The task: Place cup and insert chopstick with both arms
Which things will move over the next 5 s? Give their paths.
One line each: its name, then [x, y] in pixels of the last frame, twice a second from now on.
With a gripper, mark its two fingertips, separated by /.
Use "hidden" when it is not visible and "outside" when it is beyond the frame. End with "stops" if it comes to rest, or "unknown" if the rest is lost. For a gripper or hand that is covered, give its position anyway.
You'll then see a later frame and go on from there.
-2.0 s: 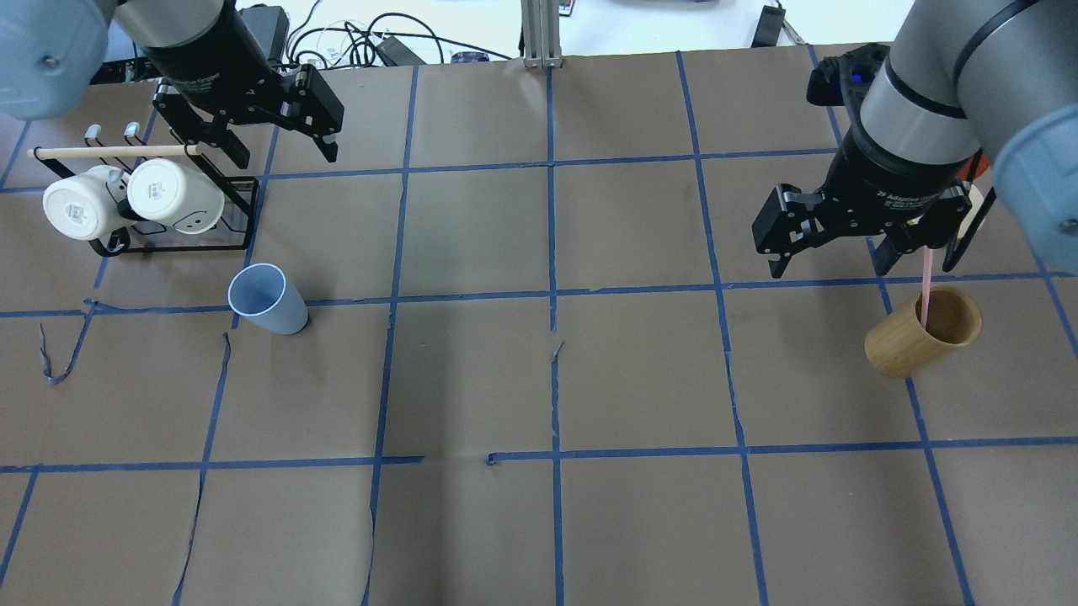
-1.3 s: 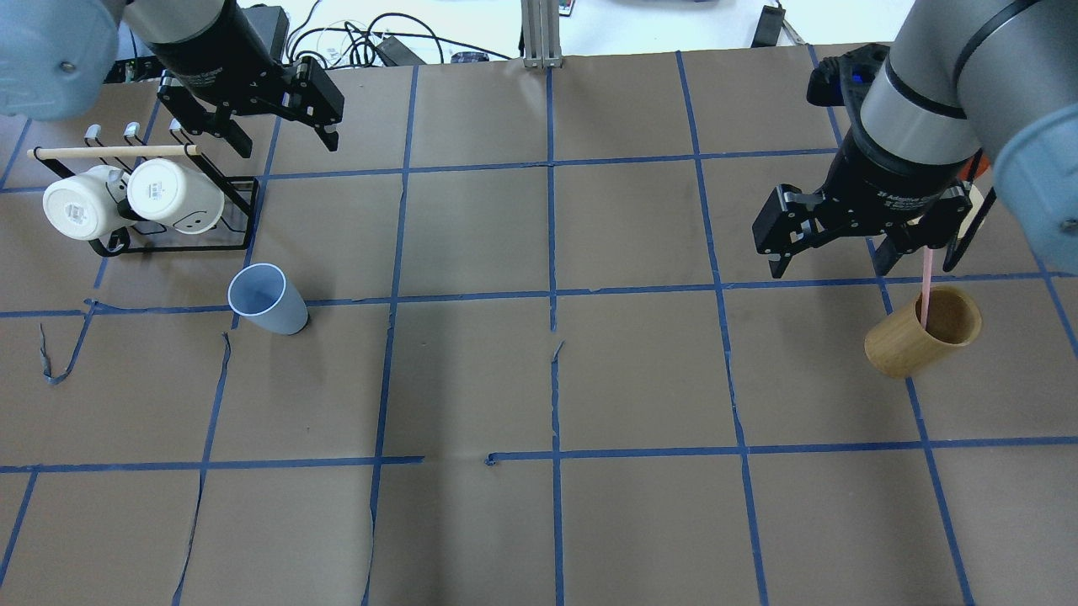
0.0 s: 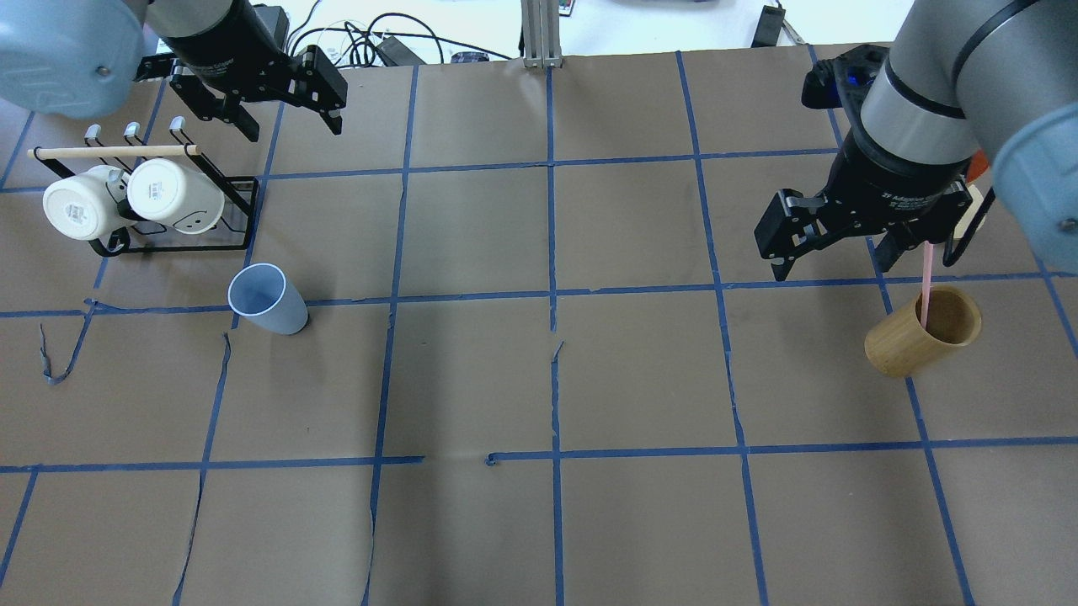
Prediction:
light blue cup: [268, 298] [268, 298] [268, 298] [268, 298] [268, 298] [268, 298] [268, 298] [279, 293] [394, 268] [505, 243] [534, 231]
robot's left gripper: [260, 135]/[336, 128] [265, 126]/[339, 119] [278, 125]/[349, 120] [286, 176]/[350, 179] [279, 250]/[337, 257] [247, 278]/[309, 287] [263, 287]/[308, 290] [295, 286]/[297, 286] [398, 247]/[400, 246] [526, 222]/[528, 221] [550, 210]/[553, 209]
robot's right gripper: [780, 272]/[874, 265] [781, 273]/[875, 265] [781, 273]/[874, 265] [783, 274]/[874, 261] [793, 261]/[876, 235] [857, 262]/[927, 225] [906, 272]/[959, 231] [904, 257]/[952, 221] [908, 250]/[942, 225] [912, 252]/[936, 235] [919, 260]/[935, 249]

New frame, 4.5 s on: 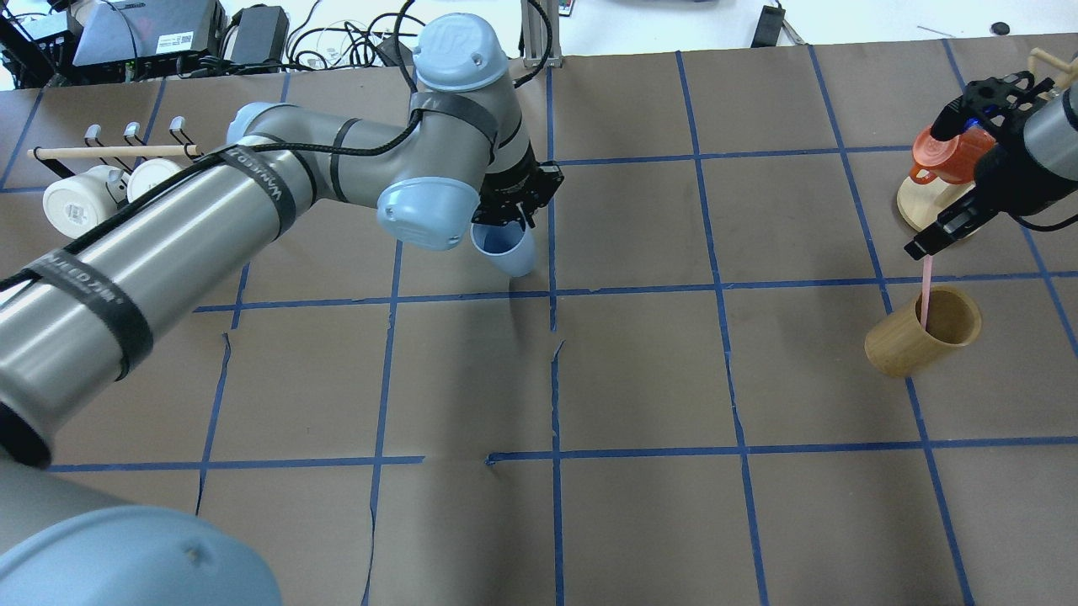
light blue cup: [504, 244] [533, 231] [549, 231] stops
pink chopstick: [925, 296] [925, 296] [925, 296] [922, 295] [926, 298] [939, 304] [953, 277] [968, 243] [981, 207] [853, 159] [688, 120]
robot's left gripper: [522, 224]/[524, 222] [550, 211]/[553, 209] [529, 211]/[565, 193] [434, 160]/[497, 142] [261, 168]/[337, 159] [206, 194]/[287, 187] [197, 195]/[279, 188] [198, 196]/[279, 190] [188, 200]/[272, 194] [205, 207]/[287, 202] [205, 204]/[289, 202]
robot's right gripper: [912, 252]/[936, 234] [919, 259]/[935, 248] [922, 264]/[934, 256] [926, 261]/[932, 257] [929, 262]/[933, 259] [947, 270]/[951, 267] [965, 242]/[970, 239] [980, 200]/[985, 196] [1005, 153]/[1011, 150] [894, 91]/[901, 89] [701, 51]/[708, 49]

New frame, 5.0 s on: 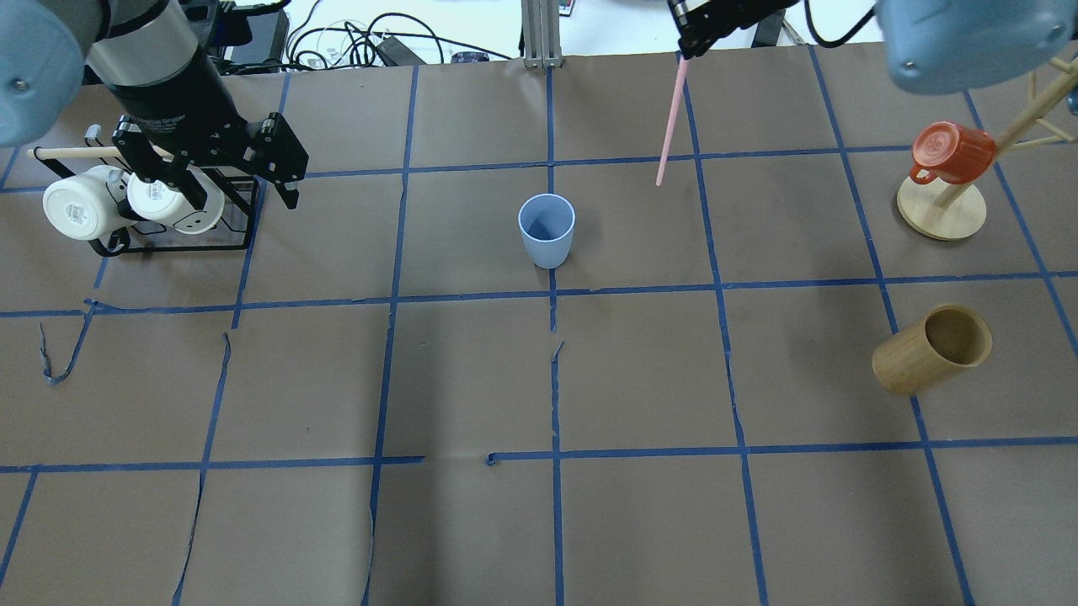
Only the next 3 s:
pink chopstick: [672, 116] [588, 126] [541, 140] [539, 161] [541, 172] stops
robot's left gripper: [207, 205]/[291, 203] [237, 212]/[321, 216] [252, 207]/[339, 219] [262, 213]/[348, 229] [265, 210]/[351, 225] [263, 208]/[349, 222] [247, 200]/[336, 213]
robot's right gripper: [688, 50]/[694, 49] [583, 64]/[590, 63] [539, 85]/[546, 83] [539, 110]/[546, 109] [539, 121]/[550, 119] [527, 116]/[593, 104] [643, 128]/[722, 124]

